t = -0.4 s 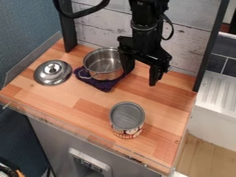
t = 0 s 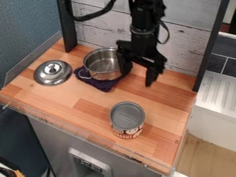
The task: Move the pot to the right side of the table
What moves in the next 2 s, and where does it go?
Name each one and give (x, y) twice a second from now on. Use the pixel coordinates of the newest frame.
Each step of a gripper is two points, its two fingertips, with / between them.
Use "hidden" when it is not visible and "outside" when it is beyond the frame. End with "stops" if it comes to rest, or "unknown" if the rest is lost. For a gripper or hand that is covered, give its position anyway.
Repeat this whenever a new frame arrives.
steel pot: (104, 65) (105, 65) (106, 65) (122, 71) (145, 89)
purple cloth: (103, 71) (103, 71) (104, 72) (108, 73) (110, 73)
black robot gripper: (124, 75)/(147, 86) (116, 62)/(137, 71) (119, 72)/(130, 79) (138, 77)/(143, 81) (162, 97)/(166, 101)

